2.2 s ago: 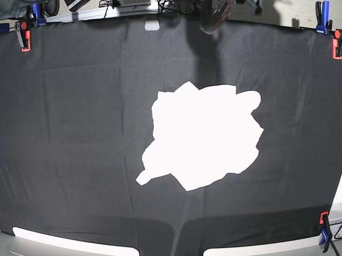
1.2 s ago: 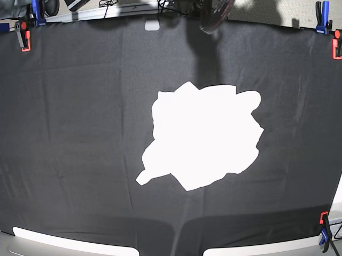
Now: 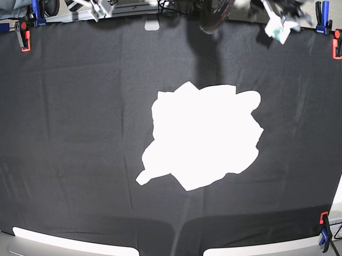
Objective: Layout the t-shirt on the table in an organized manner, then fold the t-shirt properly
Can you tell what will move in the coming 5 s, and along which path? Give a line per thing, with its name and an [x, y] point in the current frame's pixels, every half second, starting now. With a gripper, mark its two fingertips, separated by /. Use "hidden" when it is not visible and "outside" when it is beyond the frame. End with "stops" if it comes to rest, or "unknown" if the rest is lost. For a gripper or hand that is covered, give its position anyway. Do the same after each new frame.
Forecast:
robot's left gripper: [268, 23]/[252, 15] [269, 90]/[251, 81] [268, 132]/[251, 126] [268, 130]/[253, 126] [268, 130]/[253, 126] [268, 129]/[252, 124] [270, 137]/[253, 133] stops
robot's right gripper: outside [121, 59]/[108, 66] [113, 127]/[99, 132] [123, 145]/[110, 147] [123, 141]/[111, 143] [123, 144]/[111, 146] [127, 155]/[114, 156] [164, 138]/[153, 138] [189, 140]/[179, 141] [185, 138]/[174, 140] [187, 136]/[176, 137]

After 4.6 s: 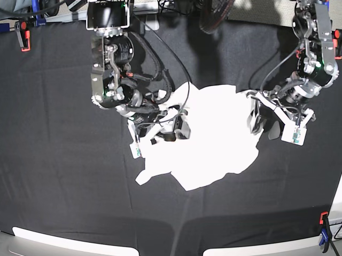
white printed t-shirt: [204, 134] [201, 131] [198, 128] [164, 122] [136, 117] [123, 115] [121, 114] [121, 114] [121, 114] [122, 115] [156, 133]
robot's left gripper: [269, 135]/[253, 130] [269, 135]/[253, 130] [269, 135]/[253, 130] [254, 137]/[239, 133] [235, 118]/[224, 115] [196, 110]/[184, 103] [200, 142]/[185, 135] [189, 122]/[176, 116] [181, 129]/[166, 123] [176, 131]/[175, 131] [226, 172]/[226, 172]
robot's right gripper: [184, 139]/[173, 140] [189, 136]/[180, 137] [182, 114]/[181, 114] [110, 123]/[109, 123] [72, 123]/[71, 123] [63, 122]/[49, 122] [63, 122]/[50, 122] [63, 122]/[50, 122] [65, 122]/[51, 121] [73, 134]/[61, 133] [76, 138]/[65, 138]

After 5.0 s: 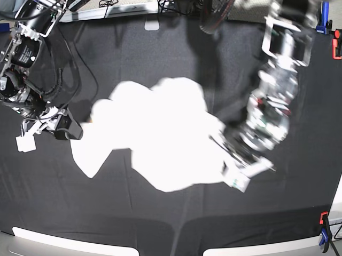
white printed t-shirt: [156, 133] [174, 149] [187, 159] [189, 158] [189, 158] [189, 158] [189, 158] [189, 158] [189, 158] [193, 157] [203, 154]
robot's left gripper: [226, 172]/[226, 172] [255, 191]/[254, 191] [265, 209]/[253, 205] [247, 181]/[235, 175] [258, 169]/[247, 166] [260, 178]/[249, 174] [253, 163]/[242, 160] [249, 169]/[239, 165] [246, 170]/[246, 170] [253, 173]/[253, 173] [283, 152]/[283, 151]
robot's right gripper: [76, 138]/[65, 138] [79, 144]/[69, 144] [107, 160]/[95, 160] [142, 139]/[128, 145] [142, 136]/[128, 142] [143, 136]/[129, 142] [144, 136]/[130, 142] [144, 136]/[130, 142] [144, 136]/[130, 142] [144, 136]/[130, 142] [134, 120]/[120, 126]

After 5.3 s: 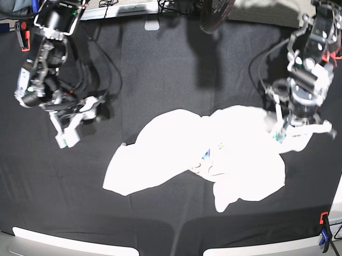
white printed t-shirt: [209, 153] [209, 151] [206, 153] [206, 155] [206, 155] [206, 155] [204, 162] [189, 176] [166, 184] [163, 181] [156, 172]
robot's left gripper: [297, 134]/[296, 134] [293, 133]/[292, 133] [282, 146]/[282, 146] [287, 162]/[287, 162] [288, 160]/[288, 160] [288, 160]/[288, 160] [287, 172]/[287, 172] [284, 222]/[283, 222] [293, 248]/[292, 248] [258, 196]/[258, 196] [258, 197]/[258, 197]
robot's right gripper: [104, 120]/[90, 123] [148, 109]/[137, 122] [170, 114]/[166, 128] [185, 129]/[183, 143] [180, 133]/[178, 143] [192, 139]/[190, 149] [183, 169]/[182, 171] [114, 252]/[113, 253] outside [93, 194]/[91, 195] [56, 134]/[55, 134]

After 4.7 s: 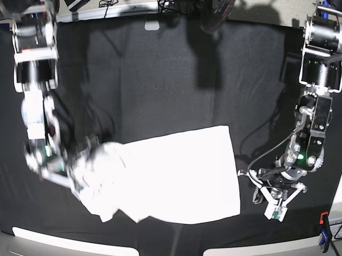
white printed t-shirt: [164, 178] [151, 168] [139, 159] [131, 152] [130, 149] [129, 147] [128, 144] [131, 136] [134, 128] stops
robot's left gripper: [258, 198]/[258, 198] [257, 197]/[257, 197] [225, 215]/[217, 212] [202, 214]/[194, 213] [217, 174]/[210, 174] [193, 168]/[191, 168] [191, 127]/[191, 127] [192, 110]/[192, 110] [205, 95]/[204, 95] [214, 118]/[202, 110] [233, 161]/[221, 155]
robot's right gripper: [81, 164]/[79, 164] [42, 116]/[41, 116] [49, 115]/[35, 117] [33, 127]/[21, 126] [27, 126]/[16, 124] stops

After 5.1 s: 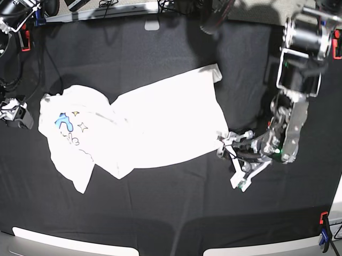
white printed t-shirt: [133, 126] [133, 126] [133, 126] [133, 126] [137, 128] [142, 161] [141, 173] [140, 177] [141, 179] [143, 180] [146, 185]
robot's left gripper: [232, 158]/[221, 153] [220, 142]/[216, 140] [218, 141]/[218, 141] [218, 141]/[218, 141] [220, 150]/[219, 150] [230, 208]/[229, 207] [230, 214]/[229, 213] [230, 210]/[229, 210] [230, 210]/[229, 210] [230, 212]/[229, 211] [235, 240]/[234, 240]
robot's right gripper: [27, 127]/[15, 125] [27, 127]/[15, 125] [15, 184]/[3, 180] [71, 171]/[58, 169] [80, 163]/[79, 163] [64, 213]/[63, 213] [76, 227]/[63, 224] [145, 168]/[134, 175] [128, 177]/[119, 187] [112, 181]/[112, 181] [120, 213]/[119, 214]

